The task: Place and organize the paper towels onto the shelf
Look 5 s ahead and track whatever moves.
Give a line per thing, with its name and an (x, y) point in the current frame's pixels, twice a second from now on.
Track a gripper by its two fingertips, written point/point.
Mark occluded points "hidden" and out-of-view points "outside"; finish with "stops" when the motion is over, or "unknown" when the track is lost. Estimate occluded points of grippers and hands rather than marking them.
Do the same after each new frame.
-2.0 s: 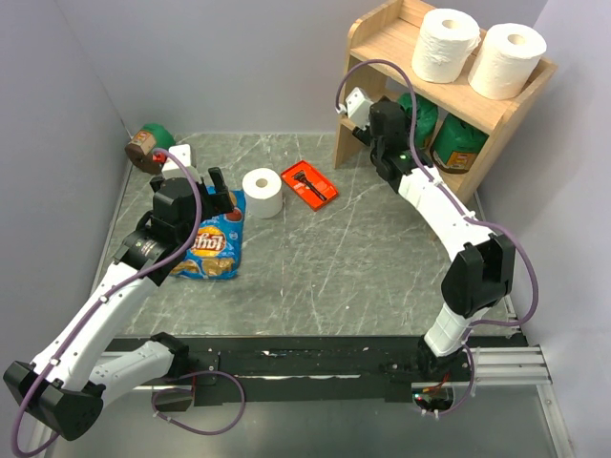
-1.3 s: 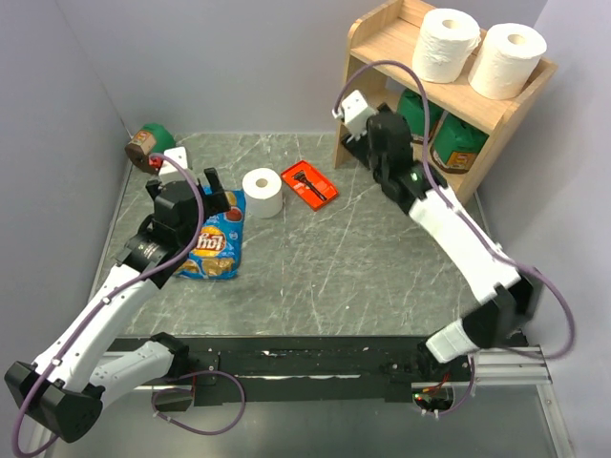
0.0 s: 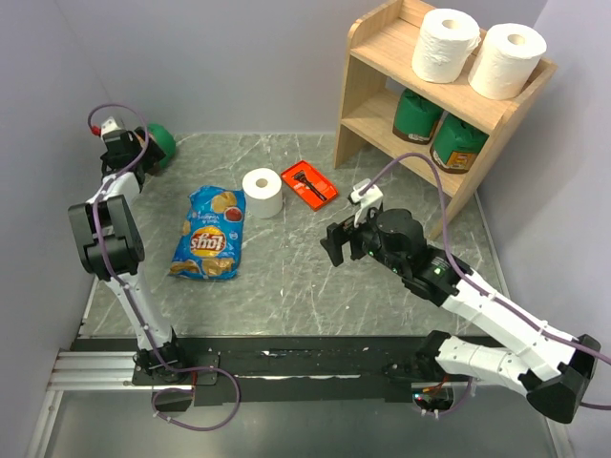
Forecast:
green and brown wrapped roll: (153, 147) (153, 147) (154, 147) (158, 148) (167, 147) (181, 135) stops
robot's left gripper: (138, 167)/(160, 150) (143, 169)/(163, 153) (142, 158)/(161, 144) (149, 156)/(161, 147) (157, 152)/(167, 144) (168, 127)/(185, 120) (147, 132)/(166, 118) (155, 149)/(171, 130) (157, 146)/(172, 125) (160, 143)/(173, 122) (160, 141)/(172, 120)
robot's right gripper: (321, 240)/(349, 222) (316, 232)/(345, 214) (315, 229)/(343, 210) (314, 228)/(343, 210) (320, 226)/(350, 208) (327, 225)/(358, 209) (326, 231)/(356, 216) stops

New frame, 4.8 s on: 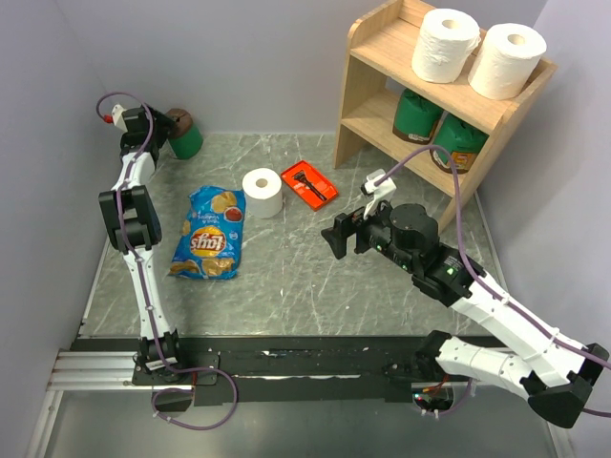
green and brown wrapped roll: (182, 134) (182, 134) (182, 135) (186, 151) (188, 150) (223, 136) (281, 177) (315, 201) (324, 202) (331, 204) (336, 209)
robot's left gripper: (160, 141)/(172, 120) (163, 144)/(173, 124) (165, 141)/(174, 128) (167, 151)/(177, 141) (169, 151)/(179, 142) (194, 130)/(204, 122) (277, 177)/(284, 171) (294, 190)/(296, 184) (304, 193)/(305, 187) (316, 198)/(316, 192) (318, 205)/(320, 196)
robot's right gripper: (323, 230)/(352, 214) (323, 229)/(352, 213) (323, 228)/(352, 212) (336, 227)/(366, 210) (339, 232)/(369, 216) (335, 198)/(362, 189) (328, 216)/(345, 209) (341, 233)/(356, 226) (338, 227)/(347, 221) (336, 226)/(341, 218) (340, 224)/(343, 219)

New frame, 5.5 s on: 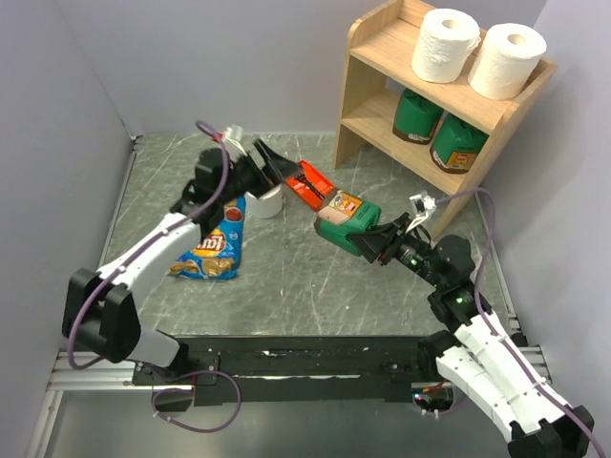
green and brown wrapped roll: (347, 221) (352, 232) (351, 243) (347, 248) (346, 250) (345, 251) (344, 250) (350, 218) (361, 164) (366, 122) (373, 110)
robot's left gripper: (283, 180)/(300, 167) (219, 169)/(249, 161) (206, 198)/(238, 193) (198, 195)/(231, 189) stops
robot's right gripper: (348, 233)/(354, 230) (357, 237)/(366, 235) (340, 256)/(348, 249) (335, 253)/(348, 239) (329, 251)/(345, 236) (324, 250)/(340, 235) (327, 256)/(339, 246) (334, 246)/(343, 236) (339, 161)/(348, 149) (349, 141)/(355, 129) (357, 127)/(363, 115)

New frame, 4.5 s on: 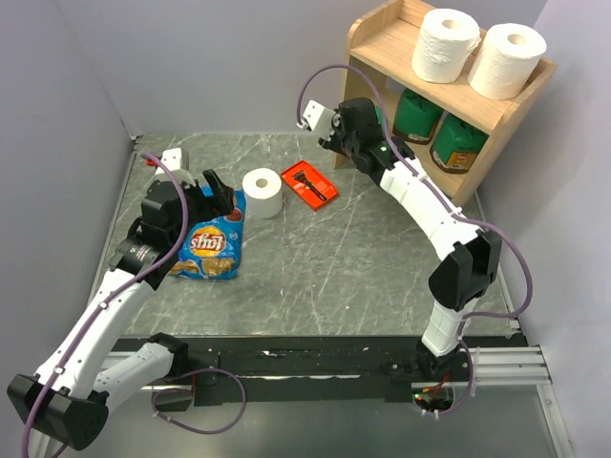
green and brown wrapped roll: (366, 121) (373, 109) (376, 103) stops
white paper towel roll: (263, 193) (263, 193) (263, 193) (263, 193) (263, 193) (263, 193) (263, 193) (263, 193) (274, 206) (295, 231) (307, 248)
robot's left gripper: (198, 195)/(231, 189) (199, 196)/(232, 190) (201, 197)/(234, 192) (201, 197)/(234, 192) (206, 201)/(237, 191) (220, 184)/(248, 173) (233, 184)/(258, 176) (235, 191)/(259, 184) (247, 190)/(259, 187) (270, 218)/(282, 217) (284, 219)/(312, 221)
robot's right gripper: (349, 141)/(355, 129) (357, 125)/(363, 113) (359, 121)/(368, 103) (360, 110)/(375, 86) (346, 144)/(369, 122) (340, 236)/(369, 213) (353, 238)/(384, 218) (355, 237)/(387, 219) (358, 237)/(391, 220) (366, 239)/(400, 221) (355, 244)/(387, 227)

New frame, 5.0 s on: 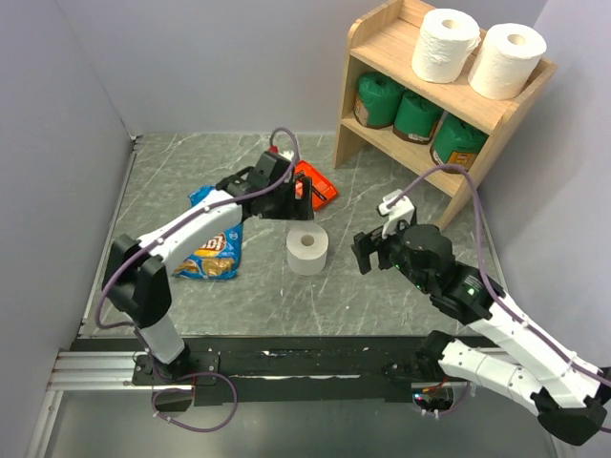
white paper towel roll: (307, 249) (307, 249) (307, 249) (308, 249) (313, 226) (329, 118) (368, 42) (373, 42) (381, 34) (387, 31) (390, 27)
robot's left gripper: (282, 216)/(312, 217) (203, 211)/(235, 204) (197, 223)/(230, 217) stops
robot's right gripper: (352, 245)/(384, 228) (304, 238)/(330, 226) (284, 247)/(305, 237) (287, 253)/(306, 244) (296, 246)/(306, 236) (316, 132)/(325, 117) (350, 76)/(360, 59) (356, 75)/(364, 59) (363, 63)/(372, 47) (370, 61)/(379, 46) (373, 56)/(384, 40)

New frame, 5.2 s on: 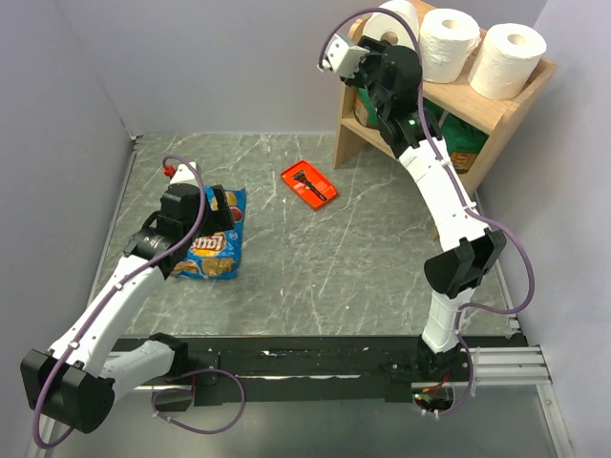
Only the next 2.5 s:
white paper towel roll: (391, 26) (395, 17) (404, 18) (407, 24) stops
robot's left gripper: (198, 220)/(231, 214) (198, 220)/(231, 214) (198, 220)/(231, 214) (200, 218)/(232, 213) (228, 212)/(255, 220) (235, 213)/(260, 226)
robot's right gripper: (373, 57)/(383, 41) (374, 47)/(389, 26) (383, 22)/(401, 1) (343, 72)/(372, 41) (350, 187)/(387, 175) (352, 230)/(385, 230)

